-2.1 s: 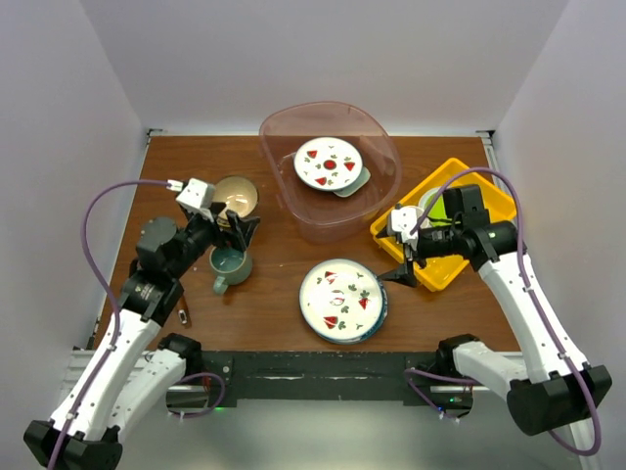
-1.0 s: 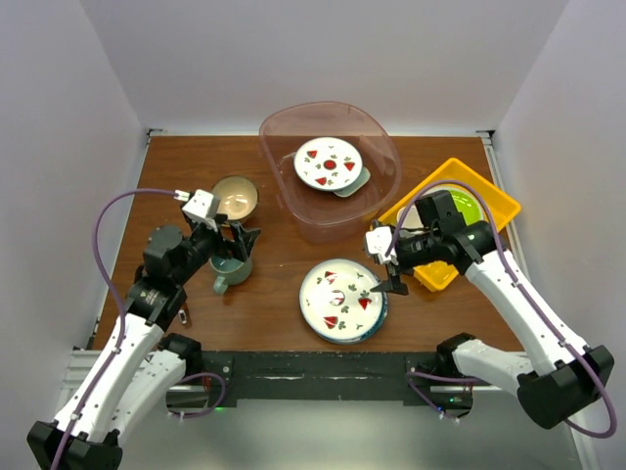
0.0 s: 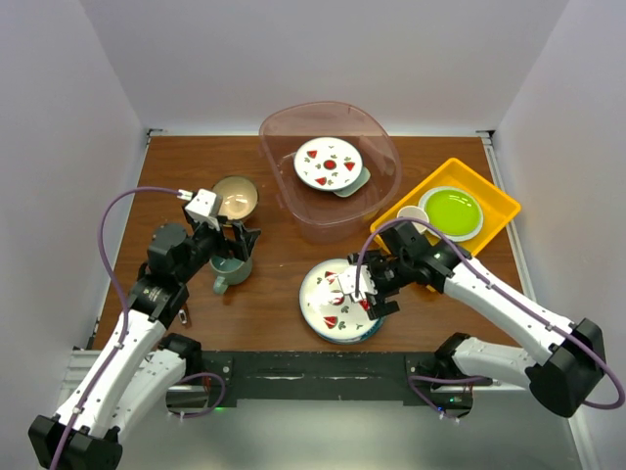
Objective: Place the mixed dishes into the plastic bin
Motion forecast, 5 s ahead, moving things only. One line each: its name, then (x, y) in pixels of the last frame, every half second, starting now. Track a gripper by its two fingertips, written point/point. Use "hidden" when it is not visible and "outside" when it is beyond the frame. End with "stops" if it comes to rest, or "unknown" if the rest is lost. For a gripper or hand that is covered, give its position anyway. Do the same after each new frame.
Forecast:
robot's right gripper: (368, 310)/(354, 275) (366, 316)/(351, 282) (366, 324)/(350, 291) (366, 327)/(349, 295) (358, 291)/(361, 261) (355, 266)/(362, 250) (359, 262)/(367, 248) (358, 264)/(366, 251) (358, 265)/(366, 253) stops

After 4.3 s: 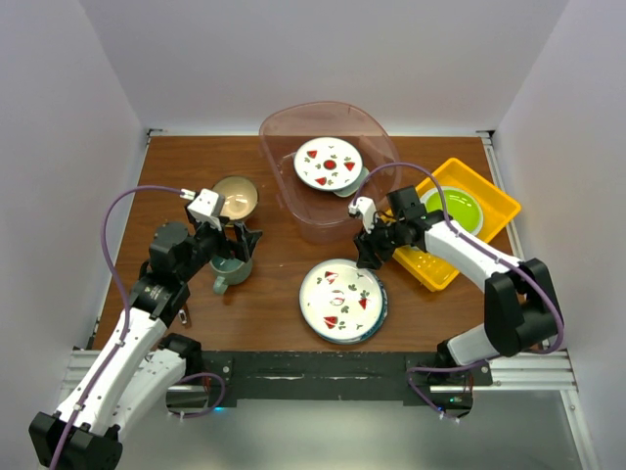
robot's left gripper: (229, 218)/(260, 231) (230, 219)/(261, 231) (231, 219)/(261, 232) (231, 219)/(261, 232) (239, 224)/(268, 238) (248, 229)/(274, 244) (261, 236)/(283, 253) (286, 252)/(305, 271) (304, 265)/(322, 280) (319, 279)/(320, 280) (316, 283)/(316, 283)
robot's right gripper: (358, 266)/(366, 253) (357, 267)/(365, 255) (357, 270)/(362, 262) (359, 266)/(359, 266) (362, 257)/(362, 257) stops

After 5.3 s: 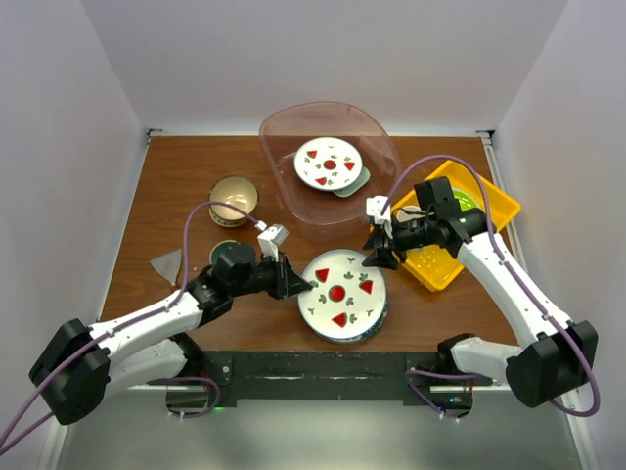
white watermelon plate: (341, 294) (333, 290) (332, 289) (331, 284) (330, 280) (332, 275) (331, 264) (327, 225) (328, 170) (331, 148) (329, 150)
robot's left gripper: (309, 284)/(310, 285) (299, 285)/(300, 285) (298, 285)/(299, 285) (297, 281)/(297, 281) (296, 279)/(297, 279) (298, 272)/(299, 272) (297, 263)/(298, 263) (274, 215)/(299, 221) (224, 212)/(257, 224) (227, 228)/(259, 241) (228, 228)/(260, 242)
robot's right gripper: (363, 264)/(363, 249) (374, 290)/(366, 253) (362, 273)/(371, 243) (352, 262)/(365, 250) (351, 261)/(360, 253) (351, 260)/(356, 255) (354, 251)/(355, 250) (352, 217)/(353, 216) (353, 154)/(355, 154) (352, 149)/(353, 149) (349, 148)/(353, 151)

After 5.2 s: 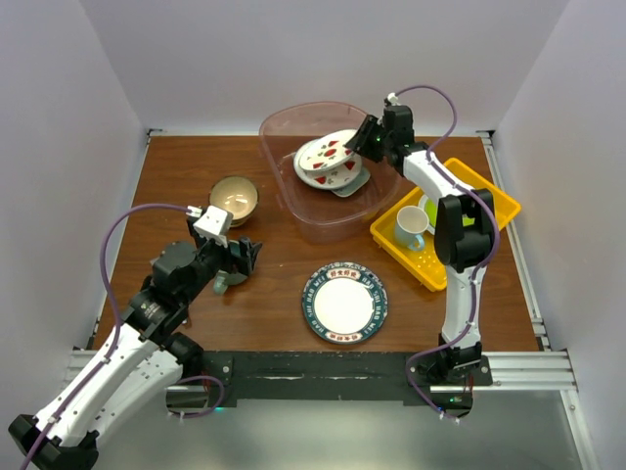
robot's left gripper: (229, 228)/(260, 242) (230, 228)/(261, 243) (231, 228)/(262, 243) (231, 228)/(263, 243) (231, 227)/(263, 243) (235, 229)/(266, 245) (240, 232)/(271, 249) (243, 233)/(272, 251) (244, 233)/(273, 251) (246, 235)/(275, 253) (249, 237)/(277, 255)
robot's right gripper: (347, 146)/(357, 150) (346, 150)/(367, 156) (342, 153)/(368, 154) (343, 143)/(372, 135) (351, 193)/(372, 167) (364, 239)/(378, 208) (366, 246)/(380, 215) stops

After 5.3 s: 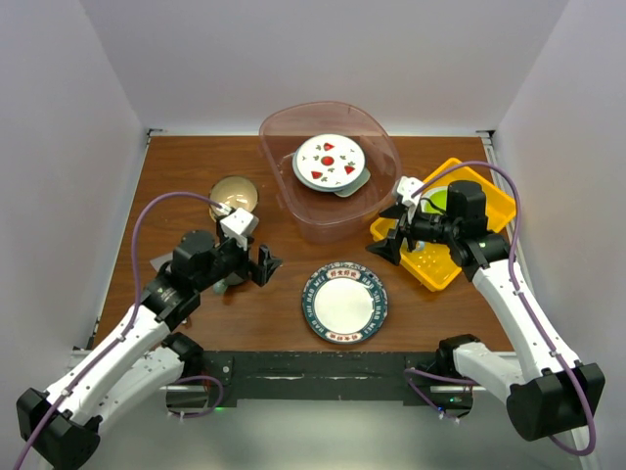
white plate with lettered teal rim: (344, 303) (344, 303) (344, 303) (344, 303) (345, 303) (346, 303) (346, 303) (341, 295) (337, 288) (331, 280) (326, 273)
robot's left gripper: (254, 240)/(281, 259) (272, 256)/(297, 270) (293, 284)/(316, 295) (305, 292)/(315, 297) (307, 293)/(317, 298) (311, 291)/(322, 296) (314, 290)/(319, 292) (313, 279)/(313, 279) (304, 270)/(304, 270) (295, 268)/(295, 268) (290, 260)/(290, 260)
robot's right gripper: (367, 247)/(379, 215) (366, 250)/(377, 217) (367, 251)/(377, 219) (367, 252)/(377, 219) (367, 252)/(377, 219) (367, 252)/(377, 219) (367, 252)/(377, 219) (367, 252)/(377, 218) (367, 252)/(377, 219) (366, 252)/(376, 220) (361, 253)/(371, 225)

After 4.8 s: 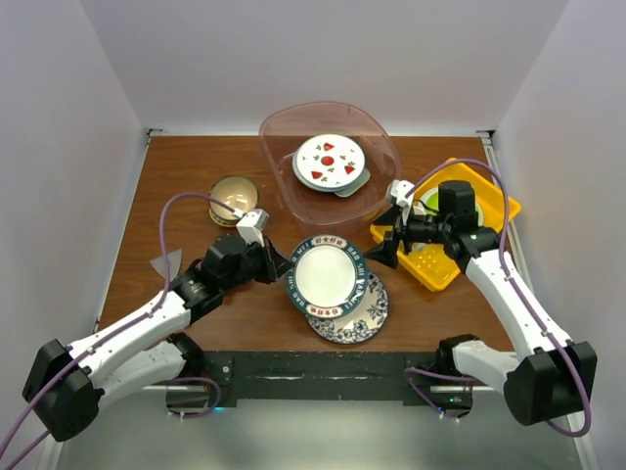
white plate with lettered teal rim: (328, 276) (325, 270) (326, 265) (330, 263) (332, 266) (333, 273) (335, 280) stops
robot's left gripper: (292, 263)/(292, 263) (288, 257)/(288, 257) (290, 252)/(290, 252) (294, 251)/(294, 251) (288, 253)/(305, 258) (283, 252)/(305, 265) (284, 252)/(305, 269) (287, 254)/(306, 271) (289, 255)/(308, 273) stops
robot's right gripper: (364, 254)/(373, 223) (358, 251)/(368, 228) (353, 244)/(365, 231) (356, 239)/(356, 239) (354, 245)/(355, 245) (354, 249)/(354, 249) stops

